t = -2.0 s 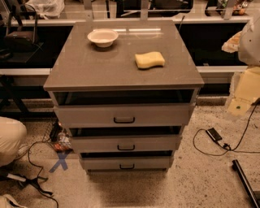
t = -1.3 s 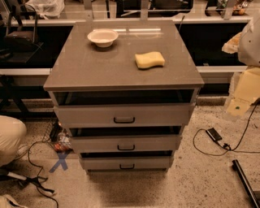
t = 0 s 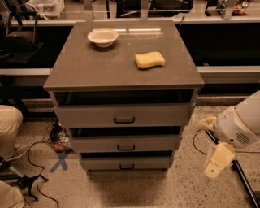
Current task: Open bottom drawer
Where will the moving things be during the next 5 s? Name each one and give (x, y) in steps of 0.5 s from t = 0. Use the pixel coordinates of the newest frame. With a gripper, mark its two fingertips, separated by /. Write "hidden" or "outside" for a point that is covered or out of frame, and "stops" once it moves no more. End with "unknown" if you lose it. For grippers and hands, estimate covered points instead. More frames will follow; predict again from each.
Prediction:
robot gripper with yellow fingers: (197, 125)/(208, 178) (181, 136)/(187, 188) (159, 152)/(165, 202) (161, 150)/(166, 202) (159, 156)/(169, 206) (154, 160)/(165, 206) (147, 162)/(158, 204) (146, 164)/(156, 206) (145, 164)/(155, 204) (145, 162)/(154, 200) (144, 160)/(151, 196)

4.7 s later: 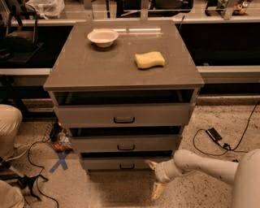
robot gripper with yellow fingers: (145, 161)/(153, 199) (143, 159)/(150, 194) (143, 158)/(149, 192) (143, 156)/(149, 190) (143, 155)/(148, 188) (144, 153)/(147, 186) (145, 152)/(146, 183) (143, 154)/(144, 177) (143, 155)/(143, 170) (142, 157)/(143, 166) (142, 158)/(143, 167)

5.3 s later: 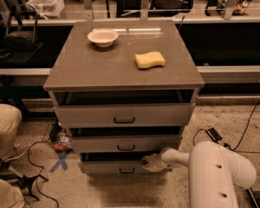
robot gripper with yellow fingers: (142, 158)/(143, 167) (142, 158)/(143, 167) (143, 157)/(143, 171) (145, 154)/(144, 177) (146, 152)/(145, 183) (144, 153)/(144, 181) (142, 157)/(141, 175) (143, 160)/(142, 172) (145, 165)/(144, 176) stops

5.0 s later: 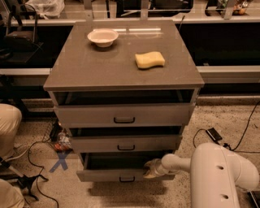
grey drawer with black handle: (126, 169) (126, 168) (126, 167) (126, 167) (126, 169) (126, 171) (126, 173) stops
robot gripper with yellow fingers: (145, 165)/(144, 176) (145, 162)/(144, 178) (148, 155)/(146, 187) (146, 159)/(145, 192) (147, 162)/(145, 192) (146, 168)/(144, 189) (145, 174)/(144, 186) (146, 173)/(145, 186) (147, 177)/(145, 189) (148, 173)/(147, 194) (150, 169)/(148, 199)

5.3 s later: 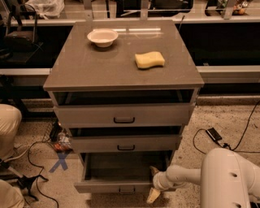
grey drawer with black handle: (126, 174) (126, 175) (126, 177) (126, 179) (126, 181) stops
robot gripper with yellow fingers: (151, 167)/(148, 202) (146, 172)/(146, 204) (143, 180)/(143, 201) (141, 186)/(142, 198) (142, 190)/(143, 202) (142, 190)/(143, 203) (143, 191)/(144, 203) (143, 191)/(144, 203) (143, 191)/(144, 204) (145, 189)/(146, 205) (148, 180)/(151, 206)

